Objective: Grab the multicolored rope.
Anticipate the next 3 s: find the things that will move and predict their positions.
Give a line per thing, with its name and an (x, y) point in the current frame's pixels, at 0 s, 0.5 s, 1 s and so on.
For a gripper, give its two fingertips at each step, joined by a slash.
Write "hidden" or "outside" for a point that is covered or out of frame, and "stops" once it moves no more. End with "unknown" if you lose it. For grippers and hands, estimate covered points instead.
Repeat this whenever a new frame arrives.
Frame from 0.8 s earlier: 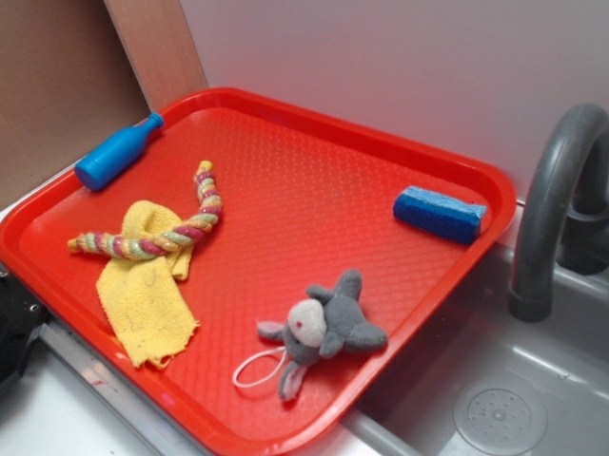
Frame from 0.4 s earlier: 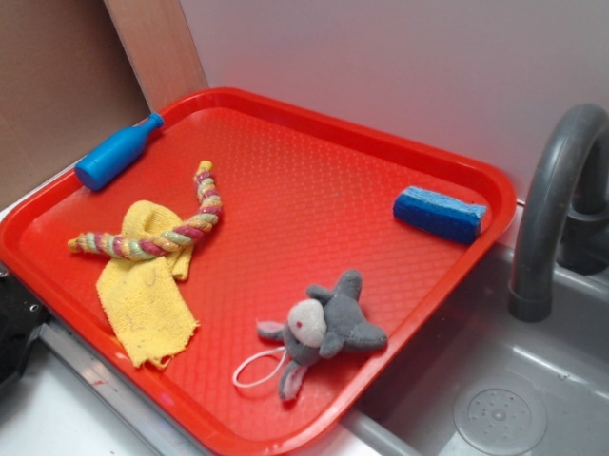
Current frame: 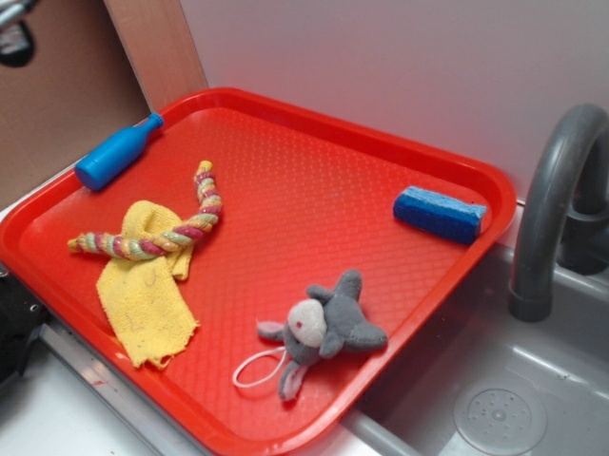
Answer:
multicolored twisted rope: (171, 237) (171, 237) (171, 237) (171, 237) (156, 216) (137, 190) (118, 163)
robot's right gripper: outside/(8, 60) (58, 124)/(91, 146) (111, 181)/(146, 207) (142, 215)/(175, 241) (156, 236)/(182, 264) (163, 246)/(176, 261) (120, 158)/(136, 165)

